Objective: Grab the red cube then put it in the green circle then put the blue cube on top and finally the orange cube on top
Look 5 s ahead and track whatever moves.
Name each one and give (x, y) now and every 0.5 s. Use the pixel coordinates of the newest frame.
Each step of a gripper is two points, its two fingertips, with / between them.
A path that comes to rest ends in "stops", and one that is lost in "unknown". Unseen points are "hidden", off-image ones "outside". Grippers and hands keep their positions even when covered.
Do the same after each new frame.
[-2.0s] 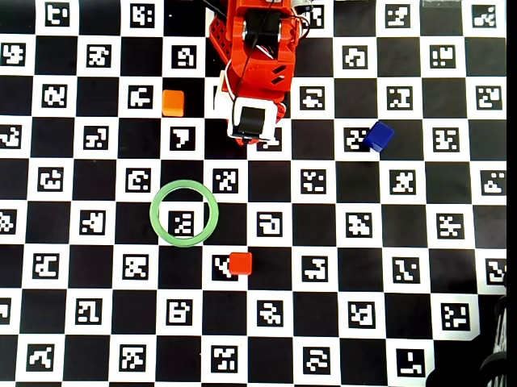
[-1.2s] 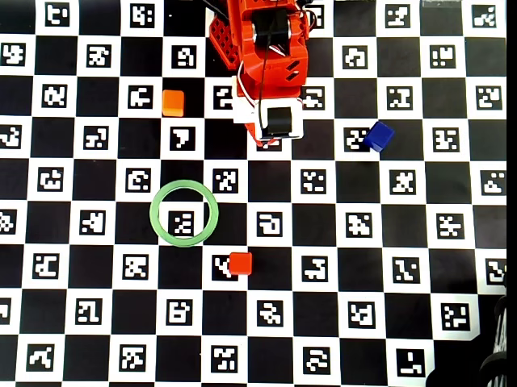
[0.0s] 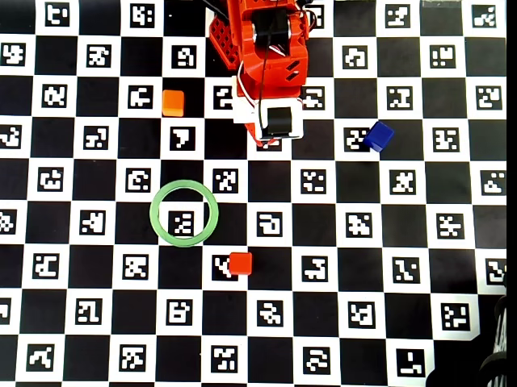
red robot gripper: (263, 143)/(269, 142) (263, 143)/(269, 142) (263, 143)/(269, 142) (266, 138)/(271, 135) (267, 166)/(270, 158) (264, 215)/(266, 202) (254, 263)/(256, 235) (236, 299)/(241, 246) (233, 310)/(238, 248) (243, 309)/(246, 249) (243, 308)/(246, 250)

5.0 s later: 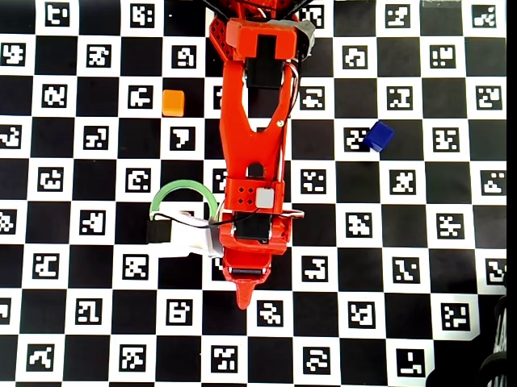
red robot gripper: (243, 308)/(246, 250) (244, 310)/(246, 252) (239, 314)/(242, 253) (238, 297)/(240, 249) (236, 281)/(239, 246) (235, 264)/(238, 242) (201, 232)/(205, 208) (189, 225)/(192, 202) (183, 226)/(185, 202) stops

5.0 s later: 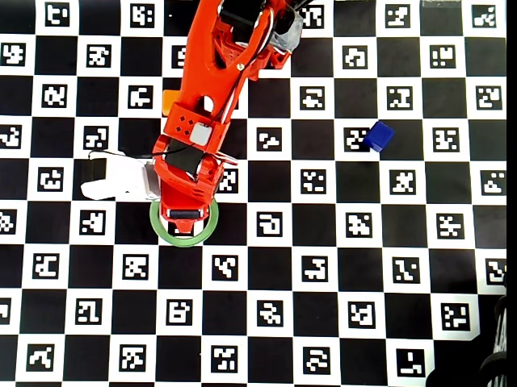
red robot gripper: (184, 227)/(185, 202) (186, 226)/(186, 202) (183, 227)/(184, 201) (180, 256)/(183, 199) (178, 255)/(181, 198) (184, 238)/(190, 182) (256, 210)/(261, 155) (343, 191)/(343, 137) (391, 180)/(391, 125) (412, 170)/(415, 116) (406, 174)/(408, 120)

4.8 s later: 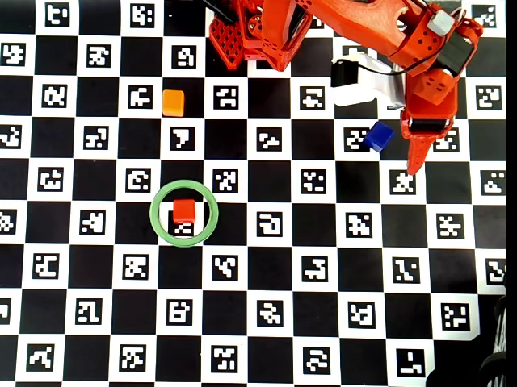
blue cube: (379, 136) (379, 136) (379, 136) (379, 136) (379, 136) (379, 136) hidden hidden hidden (373, 150) (352, 163)
red robot gripper: (411, 173)/(414, 119) (398, 174)/(400, 121) (386, 176)/(391, 123) (380, 179)/(389, 125) (375, 175)/(388, 124) (369, 170)/(387, 123) (364, 172)/(385, 126) (369, 159)/(384, 126) (374, 154)/(384, 128) (373, 161)/(380, 136) (351, 178)/(357, 155)

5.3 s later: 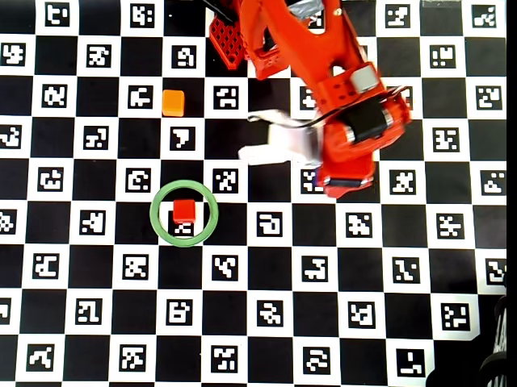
red robot gripper: (332, 191)/(336, 168) (238, 214)/(241, 191) (197, 214)/(200, 191) (187, 217)/(190, 193) (185, 220)/(188, 196) (183, 223)/(186, 198) (185, 226)/(187, 200) stops

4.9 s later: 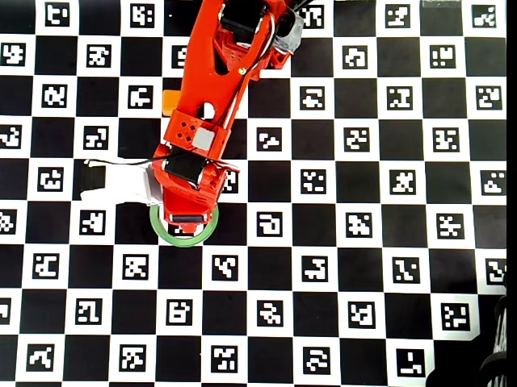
red robot gripper: (187, 227)/(188, 201) (187, 227)/(187, 201) (187, 255)/(187, 200) (187, 258)/(187, 200) (181, 237)/(182, 179) (174, 215)/(177, 158) (169, 191)/(172, 135) (164, 162)/(169, 108) (165, 144)/(169, 90) (173, 141)/(174, 88) (177, 139)/(176, 88)

